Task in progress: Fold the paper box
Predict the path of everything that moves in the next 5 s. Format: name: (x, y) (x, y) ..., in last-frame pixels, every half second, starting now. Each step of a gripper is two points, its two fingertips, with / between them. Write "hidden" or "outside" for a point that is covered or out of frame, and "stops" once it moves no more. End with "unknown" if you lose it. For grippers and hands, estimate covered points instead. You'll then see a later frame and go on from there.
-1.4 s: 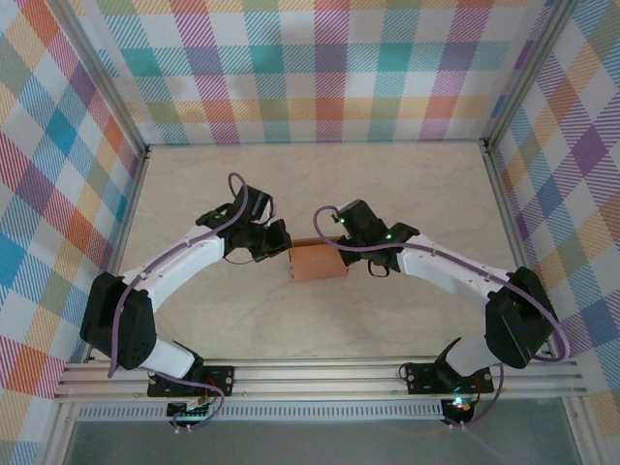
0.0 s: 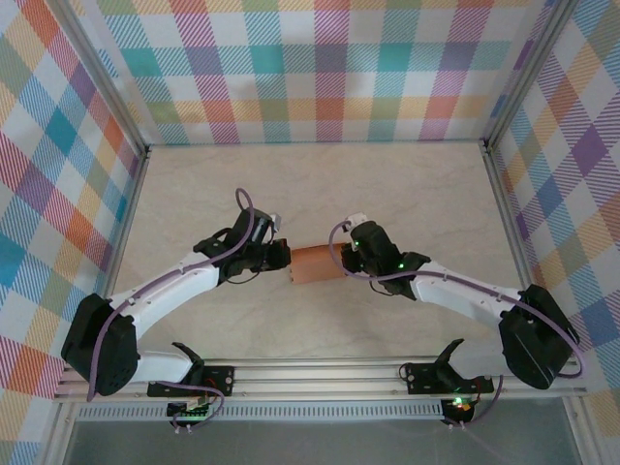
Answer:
robot's left gripper: (288, 257)/(288, 257) (284, 260)/(290, 260) (275, 262)/(297, 259) (284, 257)/(302, 246) (283, 263)/(299, 253) stops
robot's right gripper: (348, 246)/(348, 246) (347, 246)/(347, 246) (348, 246)/(348, 246) (348, 246)/(348, 246) (348, 246)/(348, 246) (345, 254)/(360, 247) (337, 261)/(361, 249) (337, 243)/(358, 245) (344, 251)/(351, 254) stops

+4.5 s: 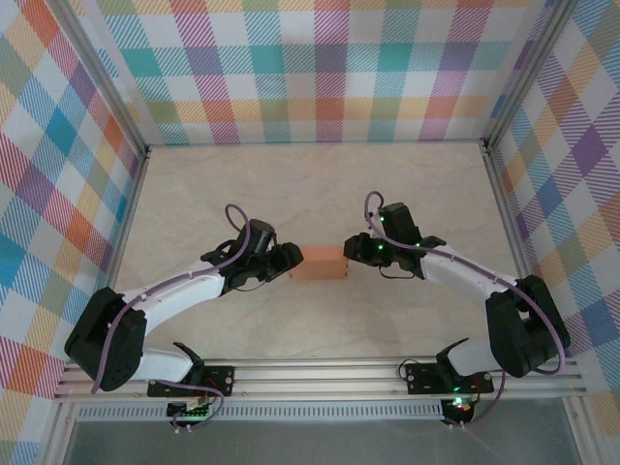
salmon-orange paper box: (319, 263) (319, 262) (320, 262) (320, 262) (320, 262) (321, 262) (321, 262) (321, 259) (321, 236) (310, 209) (308, 210)
robot's left gripper: (284, 266)/(299, 257) (284, 266)/(299, 257) (277, 266)/(300, 255) (273, 254)/(290, 246) (281, 261)/(293, 255) (287, 258)/(294, 254) (286, 259)/(294, 255) (283, 259)/(294, 254) (253, 253)/(282, 243) (235, 266)/(267, 256) (226, 255)/(260, 249)
robot's right gripper: (344, 250)/(350, 252) (343, 248)/(354, 251) (332, 241)/(349, 238) (331, 243)/(350, 228) (331, 243)/(346, 223) (333, 262)/(340, 237) (336, 265)/(339, 247) (338, 263)/(339, 252) (340, 237)/(343, 225) (322, 216)/(324, 204) (321, 224)/(332, 193)

